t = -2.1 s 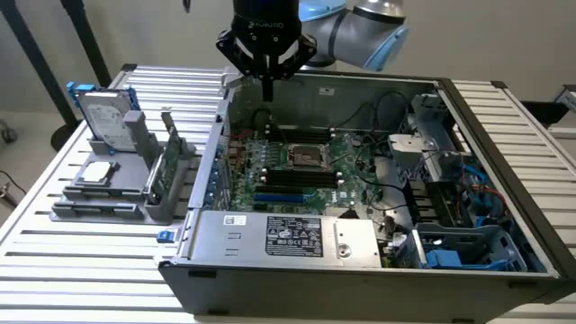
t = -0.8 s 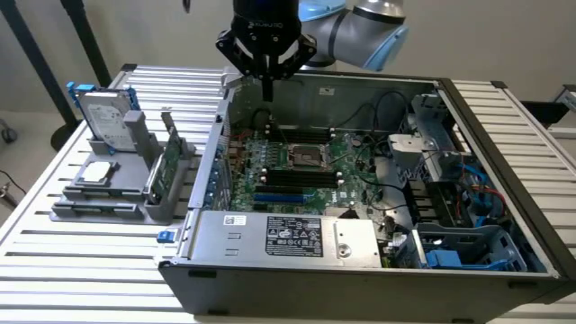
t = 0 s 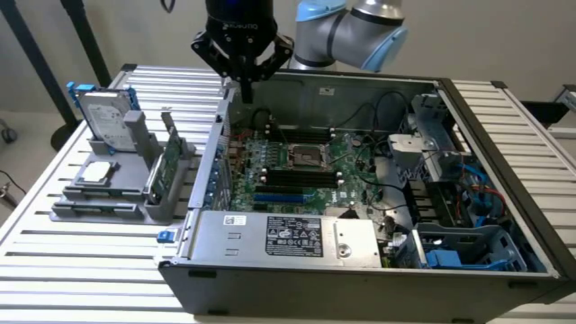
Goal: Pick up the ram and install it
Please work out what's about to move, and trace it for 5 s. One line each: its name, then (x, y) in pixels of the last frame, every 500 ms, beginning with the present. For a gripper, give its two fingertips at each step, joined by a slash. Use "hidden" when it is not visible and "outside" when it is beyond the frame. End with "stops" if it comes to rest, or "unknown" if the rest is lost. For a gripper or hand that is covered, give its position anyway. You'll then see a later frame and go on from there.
gripper: (248, 100)/(248, 100) (233, 101)/(232, 101) (217, 101)/(217, 101) (201, 102)/(201, 102) (186, 103)/(185, 103) (170, 104)/(170, 104) (155, 106)/(154, 106) (140, 109)/(139, 109) (125, 111)/(124, 111) (110, 114)/(109, 114) (95, 116)/(95, 116)

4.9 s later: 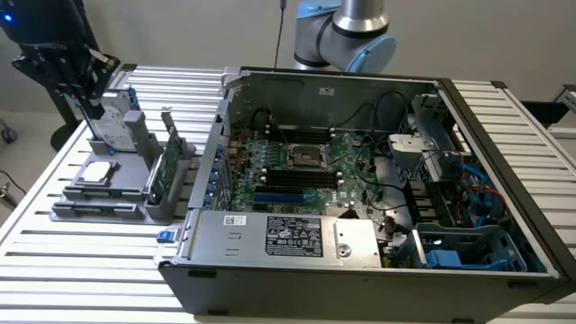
gripper: (98, 116)/(98, 116) (83, 118)/(83, 118) (71, 121)/(70, 121) (66, 125)/(66, 125) (65, 130)/(64, 130) (64, 133)/(64, 133) stops

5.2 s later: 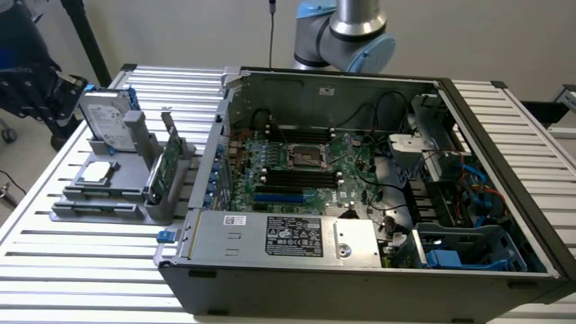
gripper: (64, 136)/(63, 136) (64, 137)/(64, 137) (65, 138)/(64, 139) (65, 140)/(65, 140) (65, 141)/(65, 141) (66, 142)/(65, 142) (66, 143)/(66, 143) (67, 144)/(66, 145) stops

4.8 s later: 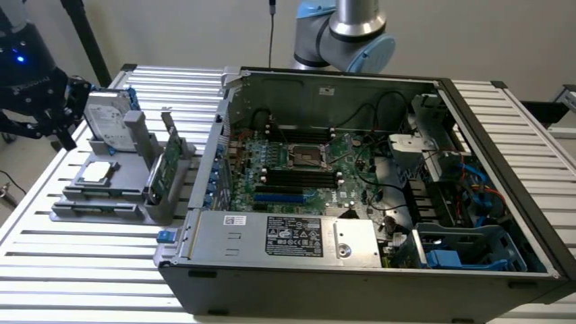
gripper: (68, 147)/(68, 148) (69, 149)/(68, 149) (69, 150)/(69, 150) (70, 152)/(70, 152) (71, 154)/(71, 154) (72, 156)/(71, 156) (71, 163)/(70, 163) (71, 169)/(70, 169) (74, 171)/(69, 178) (79, 172)/(67, 187) (81, 177)/(69, 192)

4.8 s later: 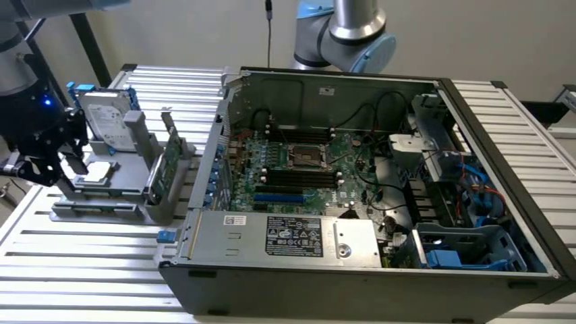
gripper: (80, 175)/(68, 190) (82, 179)/(71, 195) (85, 183)/(74, 199) (87, 186)/(77, 202) (89, 190)/(79, 206) (90, 192)/(82, 208) (92, 194)/(83, 210) (93, 195)/(85, 212) (93, 196)/(86, 213) stops

